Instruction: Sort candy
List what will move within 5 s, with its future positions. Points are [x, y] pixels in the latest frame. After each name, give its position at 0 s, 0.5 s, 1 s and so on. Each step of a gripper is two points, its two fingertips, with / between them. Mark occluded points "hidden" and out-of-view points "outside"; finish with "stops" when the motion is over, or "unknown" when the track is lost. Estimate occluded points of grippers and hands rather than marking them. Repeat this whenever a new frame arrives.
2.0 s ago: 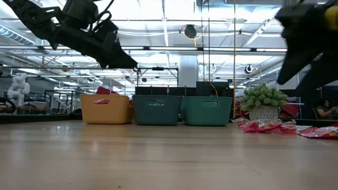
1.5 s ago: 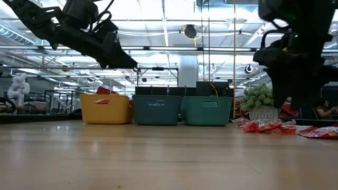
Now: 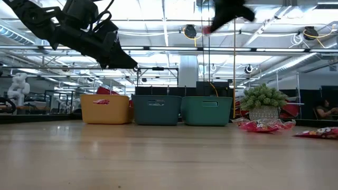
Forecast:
red Skittles packet: [320, 133] [320, 133] [320, 133] [320, 133] [320, 133] [320, 133] [317, 133] [294, 116] [228, 56] [152, 58] [112, 81]
red Skittles packet: [259, 127] [259, 127] [259, 127] [259, 127] [259, 127] [259, 127] [258, 127] [252, 127] stops
robot's left gripper: [135, 67]/[137, 64] [135, 68]/[137, 65] [137, 65]/[137, 63] [148, 55]/[148, 54] [213, 38]/[216, 34] [305, 60]/[325, 52] [308, 148]/[333, 153] [306, 120]/[309, 120] [237, 45]/[237, 44] [150, 53]/[150, 53] [112, 79]/[113, 79]
robot's right gripper: [214, 34]/[214, 34] [169, 71]/[169, 72] [163, 68]/[172, 74] [201, 30]/[211, 36] outside outside outside outside outside [306, 17]/[323, 31] [218, 51]/[237, 66]

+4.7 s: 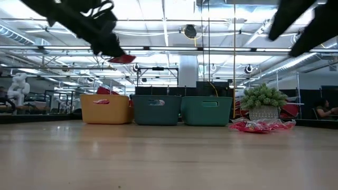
red Skittles packet: [122, 59] [106, 96] [102, 102] stops
clear-wrapped red candy: [286, 125] [286, 125] [286, 125] [286, 125] [286, 125] [286, 125] [287, 124] [254, 99] [199, 57] [164, 78] hidden
robot's left gripper: [130, 59]/[130, 59] [106, 86]/[108, 85] [104, 86]/[108, 85] [116, 70]/[117, 66] [120, 63]/[121, 58] [123, 59]/[125, 54] [123, 59]/[125, 54] [123, 59]/[125, 54] [123, 59]/[125, 54] [123, 59]/[125, 54] [124, 56]/[126, 49]
robot's right gripper: [274, 40]/[293, 54] [202, 54]/[221, 69] [196, 58]/[214, 72] [219, 90]/[235, 103] [276, 83]/[291, 88] [280, 98]/[295, 98] [286, 131]/[298, 130] [298, 112]/[299, 112] [207, 41]/[207, 41] [157, 64]/[159, 65] [156, 77]/[167, 82]

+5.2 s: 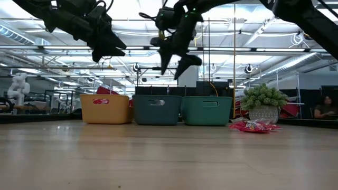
red Skittles packet: [251, 127] [251, 127] [251, 127] [251, 127] [252, 128] [244, 127] [195, 92] [141, 76] hidden hidden hidden
robot's left gripper: [125, 55]/[126, 48] [124, 57]/[125, 48] [127, 51]/[127, 42] [172, 52]/[176, 44] [242, 94]/[256, 91] [246, 150]/[258, 154] [212, 76]/[212, 76] [138, 73]/[138, 73] [125, 85]/[127, 85] [124, 85]/[128, 85] [136, 75]/[138, 74]
robot's right gripper: [161, 74]/[173, 79] [197, 52]/[208, 52] [257, 39]/[272, 47] [309, 64]/[321, 73] [331, 59]/[337, 68] outside [337, 52]/outside [312, 39]/[317, 54] [290, 34]/[301, 51] [289, 43]/[301, 58] [262, 70]/[272, 78]

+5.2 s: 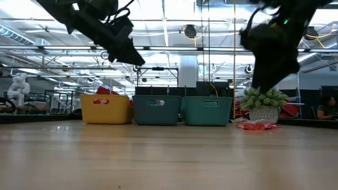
clear-wrapped red candy: [253, 125] [230, 96] [207, 66] [183, 37] [164, 74] [158, 103] hidden hidden hidden hidden hidden
red Skittles packet: [257, 126] [257, 126] [257, 126] [257, 126] [257, 126] [257, 126] [257, 126] [254, 126] [247, 127] [240, 127] [236, 128]
robot's left gripper: [142, 65]/[144, 63] [145, 60]/[147, 57] [145, 60]/[147, 57] [145, 60]/[147, 57] [146, 59]/[148, 55] [143, 62]/[147, 58] [144, 62]/[148, 56] [185, 61]/[192, 56] [262, 91]/[277, 90] [263, 129]/[264, 130] [203, 54]/[203, 54]
robot's right gripper: [254, 86]/[262, 92] [257, 129]/[263, 128] [258, 113]/[258, 113] [188, 47]/[188, 47] [164, 71]/[165, 72] [164, 64]/[172, 72] [226, 50]/[237, 57] [286, 48]/[300, 63] [291, 41]/[300, 60] [294, 35]/[301, 56] [289, 34]/[297, 55]

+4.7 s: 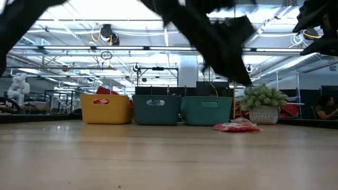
red Skittles packet: [237, 128] [236, 128] [235, 128] [239, 128] [241, 120] [205, 98] [133, 76] [110, 87] [101, 102] stops
robot's left gripper: [251, 93]/[252, 93] [184, 55]/[184, 54] [201, 48]/[206, 43] [235, 114]/[249, 113] [247, 151]/[251, 151] [224, 69]/[224, 69] [138, 69]/[138, 69] [116, 79]/[120, 79] [119, 76]/[123, 76] [139, 61]/[140, 58] [139, 61]/[141, 57]
robot's right gripper: [293, 34]/[300, 55] [284, 34]/[293, 55] [277, 32]/[285, 53] [282, 29]/[288, 52] [285, 28]/[290, 51] [277, 31]/[284, 53] [250, 35]/[258, 56] [229, 39]/[239, 61] [232, 43]/[241, 64] [235, 91]/[247, 99] [242, 129]/[248, 126]

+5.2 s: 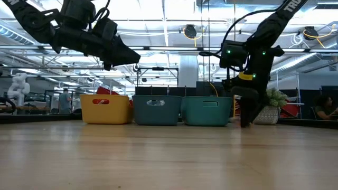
clear-wrapped orange candy: [242, 122] [234, 85] [174, 58] hidden hidden hidden hidden hidden hidden hidden hidden
robot's left gripper: [139, 60]/[141, 57] [140, 60]/[141, 56] [139, 60]/[141, 57] [139, 60]/[141, 57] [140, 57]/[141, 53] [110, 43]/[109, 39] [92, 51]/[88, 45] [89, 36]/[85, 31] [89, 40]/[85, 35] stops
robot's right gripper: [247, 132]/[251, 131] [237, 79]/[237, 79] [170, 64]/[171, 65] [162, 77]/[172, 81] [163, 73]/[174, 79] [190, 51]/[196, 61] [241, 51]/[242, 68] [250, 42]/[245, 62] [253, 59]/[246, 78] [265, 54]/[255, 72] [276, 36]/[262, 53]

